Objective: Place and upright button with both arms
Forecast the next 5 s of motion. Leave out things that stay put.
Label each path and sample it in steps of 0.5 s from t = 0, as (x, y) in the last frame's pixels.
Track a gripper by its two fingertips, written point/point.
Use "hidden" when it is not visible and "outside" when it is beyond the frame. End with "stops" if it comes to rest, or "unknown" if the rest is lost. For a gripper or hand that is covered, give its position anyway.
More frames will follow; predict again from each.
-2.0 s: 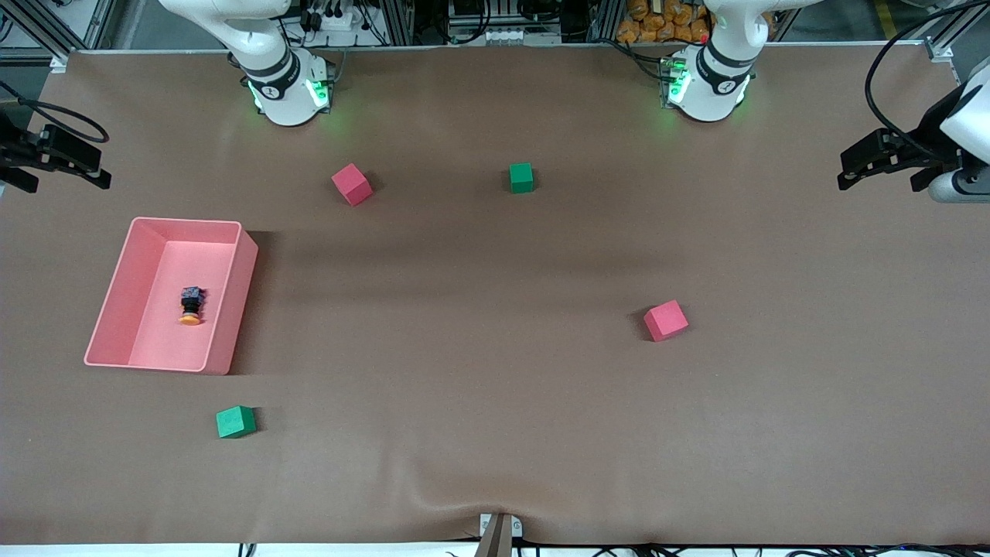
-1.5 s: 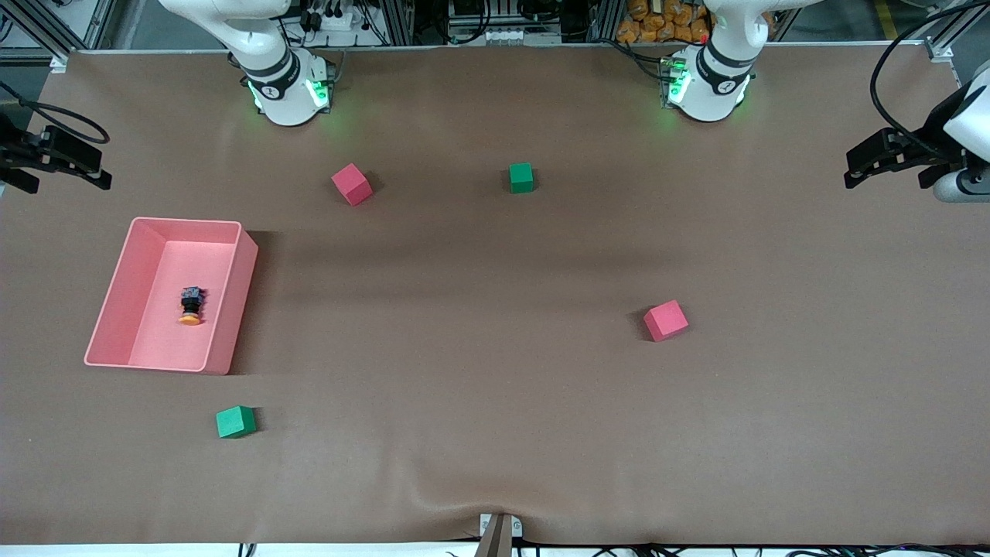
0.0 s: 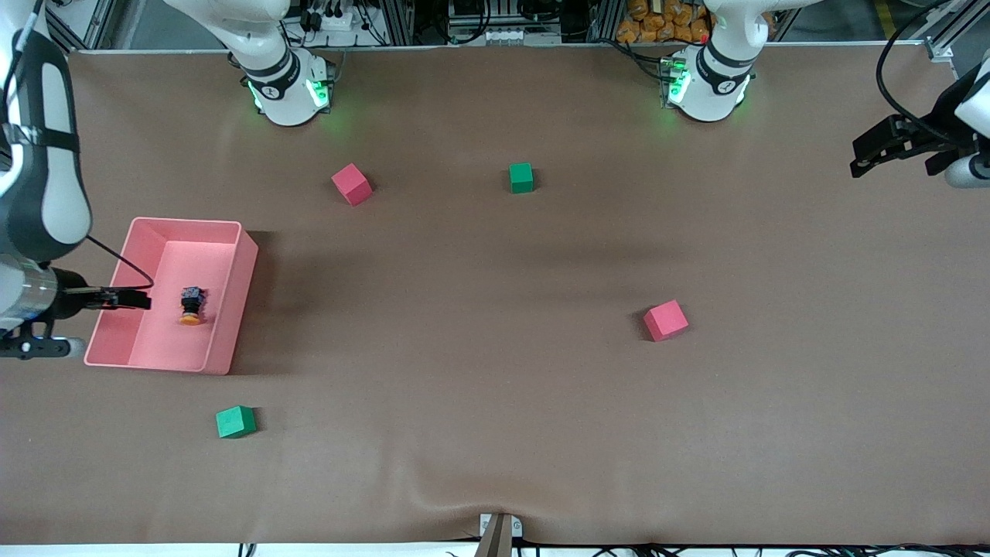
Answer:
black push button with orange cap: (192, 305) (192, 305) (192, 305) (192, 305) (192, 305) (185, 306) (175, 308) (172, 314) (317, 304) (468, 294) (516, 277)
robot's left gripper: (855, 173)/(925, 169) (846, 178)/(914, 175) (843, 181)/(911, 179) (846, 182)/(915, 179) (850, 182)/(918, 179) (844, 190)/(911, 187) (845, 187)/(912, 184) (815, 193)/(880, 193) (751, 243)/(805, 247) (699, 262)/(748, 266) (651, 257)/(697, 261)
robot's right gripper: (97, 303)/(146, 303) (129, 305)/(172, 305) (156, 299)/(196, 298) (166, 301)/(205, 301) (175, 302)/(209, 302) (179, 300)/(196, 299) (154, 300)/(171, 298) (167, 303)/(187, 302) (324, 309)/(344, 310) (463, 300)/(482, 300) (513, 278)/(531, 277)

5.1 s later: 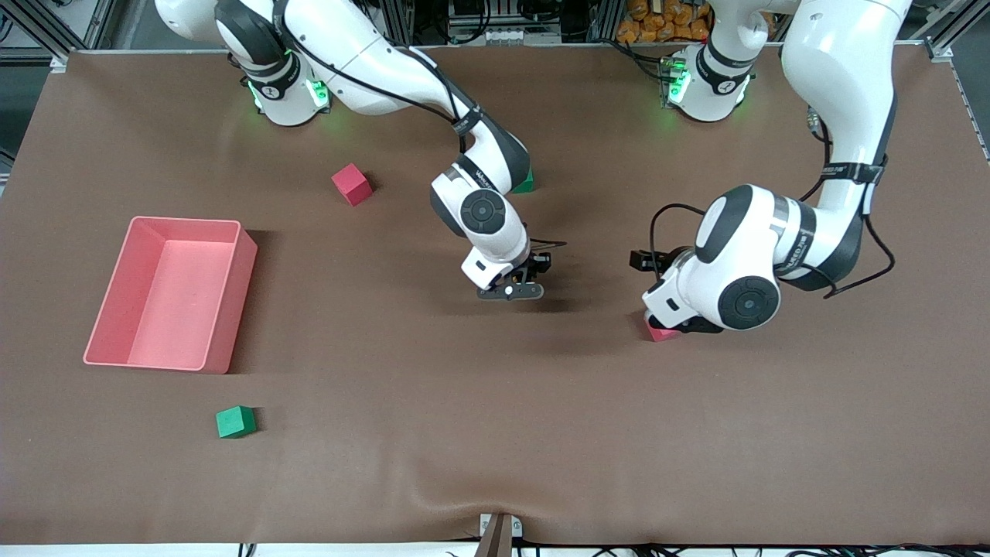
black push button with orange cap: (527, 272) (526, 280) (526, 280) (526, 280) (526, 280) (526, 280) (526, 280) (526, 280) hidden hidden (469, 309)
robot's left gripper: (642, 256)/(688, 259) (622, 254)/(665, 255) (567, 274)/(609, 271) (516, 280)/(552, 275) (513, 276)/(545, 272) (515, 275)/(543, 272) (513, 273)/(538, 270) (516, 274)/(532, 272) (487, 283)/(505, 281) (467, 295)/(487, 292) (457, 312)/(475, 308)
robot's right gripper: (516, 275)/(533, 274) (500, 287)/(540, 286) (418, 320)/(463, 327) (287, 326)/(335, 334) (169, 298)/(216, 304) (84, 244)/(144, 245) (81, 188)/(143, 193) (70, 189)/(134, 195) (79, 187)/(141, 189) (69, 186)/(132, 186) (63, 184)/(127, 185)

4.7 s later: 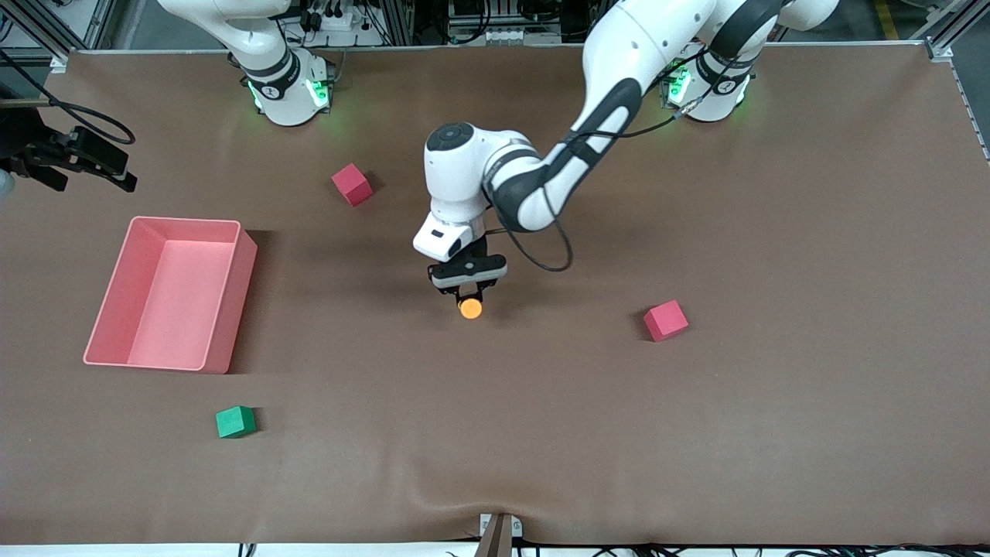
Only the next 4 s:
robot's left gripper: (459, 302)/(477, 298) (454, 313)/(472, 310) (456, 313)/(473, 312) (445, 306)/(479, 303) (414, 245)/(456, 237) (443, 208)/(496, 195) (630, 251)/(686, 229) (764, 232)/(830, 220) (820, 170)/(890, 162)

